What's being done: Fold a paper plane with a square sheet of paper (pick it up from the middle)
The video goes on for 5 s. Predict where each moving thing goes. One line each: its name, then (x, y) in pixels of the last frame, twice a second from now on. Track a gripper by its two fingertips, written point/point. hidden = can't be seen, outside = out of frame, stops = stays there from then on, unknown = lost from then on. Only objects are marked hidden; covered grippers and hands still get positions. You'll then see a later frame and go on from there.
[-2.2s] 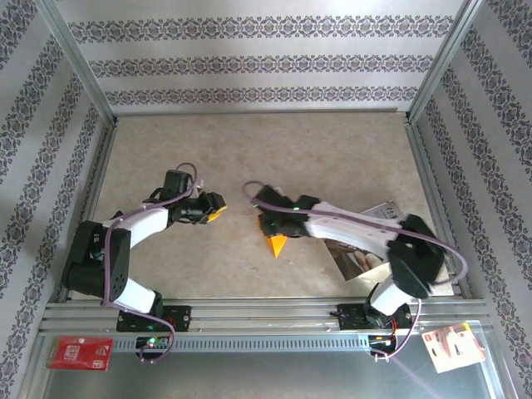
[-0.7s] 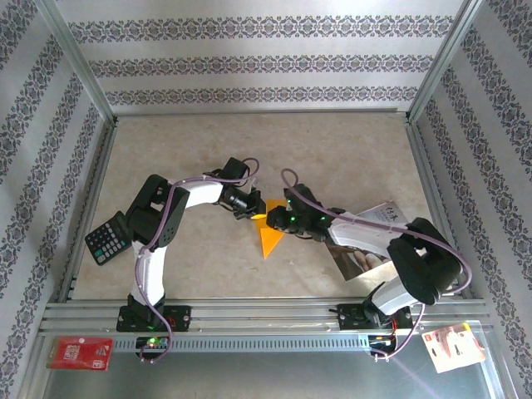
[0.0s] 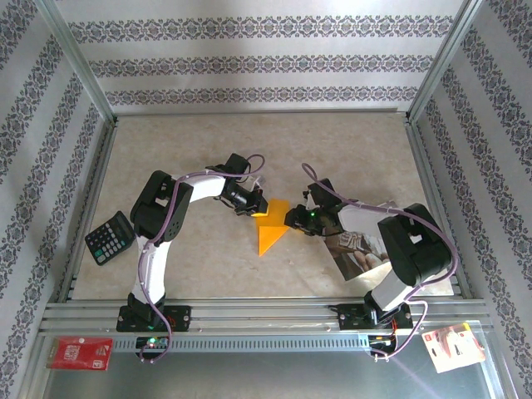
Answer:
robot's left gripper: (266, 215)/(267, 214) (266, 215)/(267, 214) (266, 215)/(267, 214) (257, 209)/(263, 208) (261, 236)/(271, 242) (266, 237)/(276, 245) (267, 234)/(277, 244) (265, 233)/(271, 240) (269, 235)/(271, 237) (270, 237)/(270, 237) (273, 242)/(273, 242)
robot's right gripper: (286, 224)/(294, 228) (282, 220)/(289, 224) (286, 223)/(286, 223) (287, 223)/(287, 223) (288, 219)/(288, 220) (287, 220)/(287, 221) (287, 222)/(287, 222) (286, 221)/(286, 221) (286, 222)/(286, 222) (286, 219)/(289, 222) (296, 215)/(301, 220)

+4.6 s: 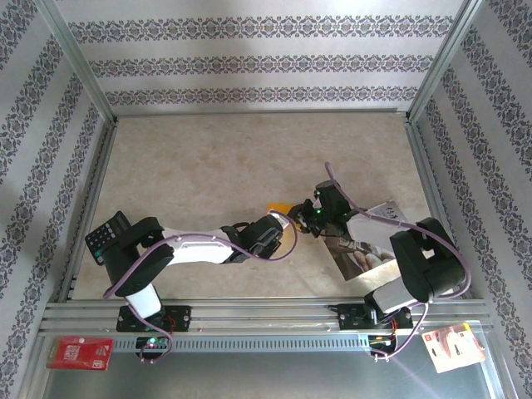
orange folded paper: (276, 224) (277, 228) (278, 232) (277, 233) (275, 233) stops
robot's right gripper: (288, 217)/(291, 221) (297, 216)/(302, 221) (297, 214)/(303, 218) (295, 214)/(302, 218) (290, 215)/(297, 218) (281, 223)/(287, 224) (279, 229)/(285, 230) (276, 230)/(281, 230) (275, 229)/(280, 230) (273, 227)/(279, 228) (270, 233)/(274, 233)

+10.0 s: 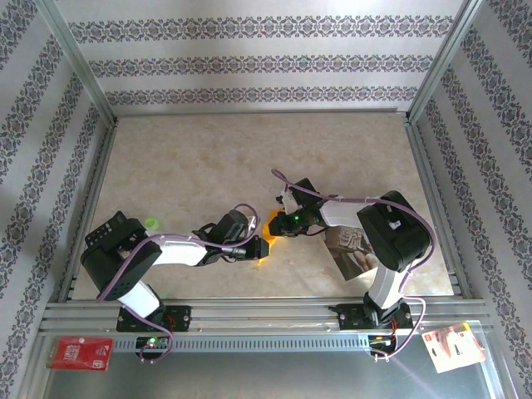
robot's left gripper: (265, 251)/(269, 251) (263, 252)/(267, 252) (262, 252)/(266, 252) (262, 252)/(266, 252) (262, 252)/(265, 252) (258, 251)/(263, 251) (271, 243)/(274, 243) (272, 246)/(274, 246) (268, 249)/(271, 249) (265, 249)/(268, 249) (275, 245)/(278, 246)

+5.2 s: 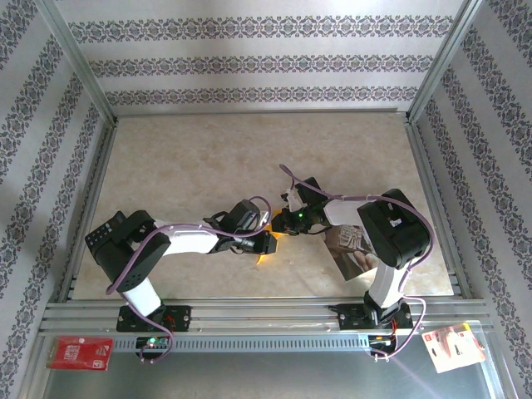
robot's left gripper: (273, 248)/(276, 248) (270, 252)/(273, 252) (266, 254)/(268, 255) (262, 258)/(263, 259) (255, 264)/(256, 264) (265, 255)/(266, 255) stops
robot's right gripper: (271, 231)/(275, 231) (272, 230)/(275, 231) (272, 231)/(275, 232) (272, 231)/(275, 232) (272, 231)/(275, 232) (272, 231)/(275, 232) (272, 230)/(275, 231) (270, 222)/(273, 224) (265, 241)/(268, 242) (265, 241)/(268, 243) (268, 237)/(271, 239)

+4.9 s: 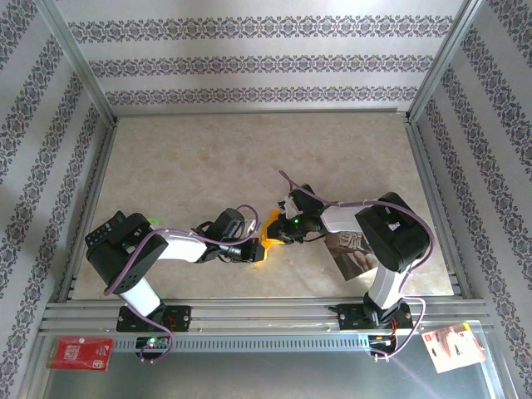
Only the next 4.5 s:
robot's left gripper: (265, 258)/(265, 258) (265, 258)/(265, 258) (265, 258)/(265, 258) (265, 257)/(265, 257) (267, 243)/(274, 242) (230, 227)/(239, 222) (229, 229)/(237, 224) (227, 231)/(237, 226) (225, 227)/(237, 220) (241, 231)/(253, 222)
robot's right gripper: (267, 238)/(270, 239) (274, 230)/(276, 231) (279, 224)/(281, 226) (287, 211)/(289, 212) (293, 198)/(298, 200) (261, 229)/(283, 227) (266, 228)/(286, 226) (282, 226)/(284, 226) (266, 211)/(266, 211) (272, 219)/(273, 219)

